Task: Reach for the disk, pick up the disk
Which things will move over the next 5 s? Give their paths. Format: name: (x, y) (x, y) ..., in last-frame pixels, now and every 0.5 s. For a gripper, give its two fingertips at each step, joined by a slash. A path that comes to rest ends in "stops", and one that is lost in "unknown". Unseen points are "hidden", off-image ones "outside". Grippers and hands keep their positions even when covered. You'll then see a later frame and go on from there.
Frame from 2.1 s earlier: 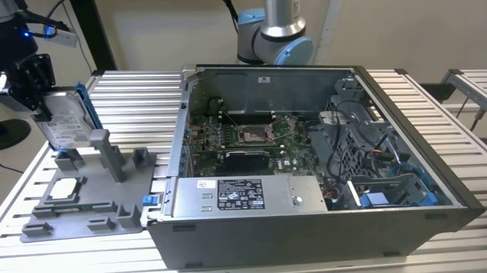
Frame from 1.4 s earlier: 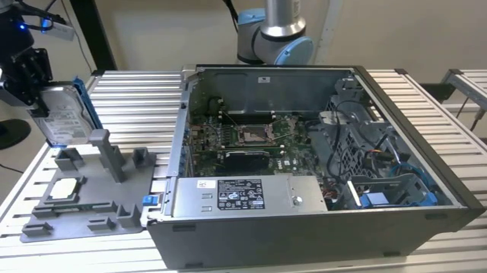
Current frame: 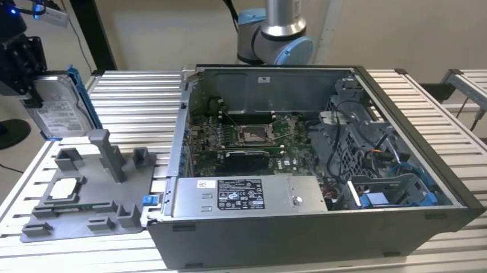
hard disk in blue caddy: (59, 106) (58, 103) (57, 100) (55, 96) (52, 90) (50, 86) (48, 83) (46, 79) (43, 74) (41, 69) (38, 64)
gripper: (41, 103)/(41, 103) (39, 99)/(39, 99) (37, 96)/(37, 96) (34, 91)/(34, 91) (32, 88)/(32, 88) (29, 84)/(29, 84) (27, 80)/(27, 80) (24, 75)/(24, 75) (20, 70)/(20, 70) (17, 64)/(17, 64) (14, 59)/(14, 59)

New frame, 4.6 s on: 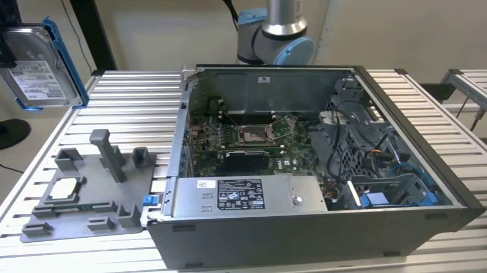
hard disk in blue caddy: (40, 68) (38, 63) (35, 57) (33, 52) (30, 48) (28, 43) (25, 38) (22, 33) (20, 27) (17, 22) (15, 17)
gripper: (16, 63)/(16, 63) (13, 58)/(13, 58) (10, 52)/(10, 52) (6, 47)/(6, 47) (3, 42)/(3, 42) outside outside outside outside outside outside

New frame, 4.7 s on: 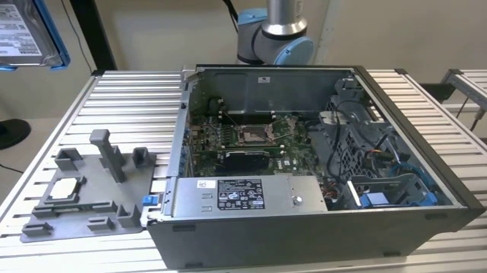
hard disk in blue caddy: (16, 20) (14, 16) (12, 12) (11, 10) (14, 11) (25, 12) (39, 13) (52, 13) (63, 14) (75, 14) (86, 15)
gripper: outside outside outside outside outside outside (6, 2)/(6, 2) (25, 3)/(25, 3) (37, 3)/(37, 3) (50, 4)/(50, 4) (64, 5)/(64, 5)

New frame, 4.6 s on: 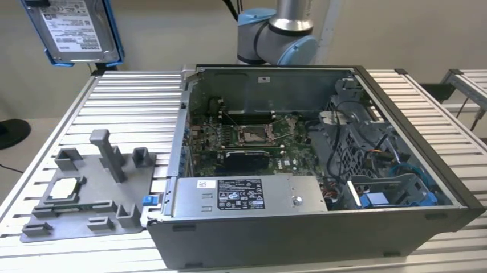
hard disk in blue caddy: (77, 14) (88, 15) (99, 15) (109, 16) (120, 16) (132, 17) (145, 18) (159, 18) (174, 19) (189, 20) (203, 20)
gripper: (53, 4)/(53, 4) (68, 5)/(68, 5) (83, 6)/(83, 6) (93, 6)/(93, 6) (102, 7)/(102, 7) (114, 8)/(114, 8) (129, 9)/(129, 9) (145, 10)/(145, 10) (161, 11)/(161, 11) (177, 12)/(177, 12) (193, 13)/(193, 13)

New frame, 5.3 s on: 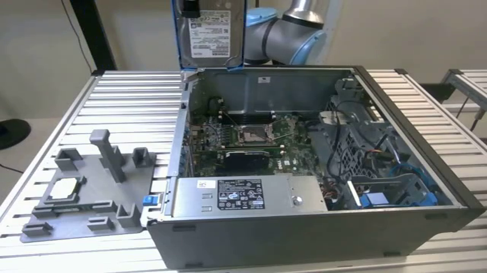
hard disk in blue caddy: (212, 20) (226, 21) (239, 22) (253, 23) (270, 24) (284, 24) (296, 25) (308, 25) (324, 26) (337, 27) (348, 28)
gripper: (202, 14)/(202, 14) (218, 15)/(218, 15) (233, 16)/(233, 16) (247, 17)/(247, 17) (262, 18)/(262, 18) (275, 19)/(275, 19) (289, 20)/(289, 20) (303, 21)/(303, 21) (316, 22)/(316, 22) (329, 23)/(329, 23) (342, 23)/(342, 23)

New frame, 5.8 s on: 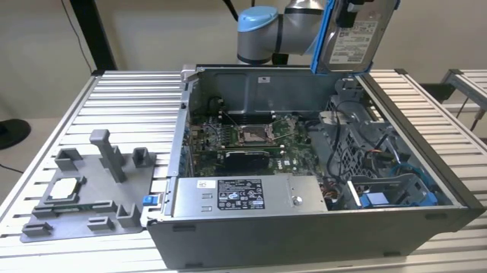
hard disk in blue caddy: (356, 28) (357, 28) (358, 29) (360, 31) (361, 33) (364, 35) (368, 39) (372, 42) (377, 45) (382, 50) (386, 53)
gripper: (347, 24)/(347, 24) (347, 24)/(347, 24) (348, 24)/(348, 24) (349, 25)/(349, 25) (351, 27)/(351, 27) (354, 30)/(354, 30) (358, 33)/(358, 33) (362, 37)/(362, 37) (366, 40)/(366, 40) (371, 44)/(371, 44) (376, 49)/(376, 49)

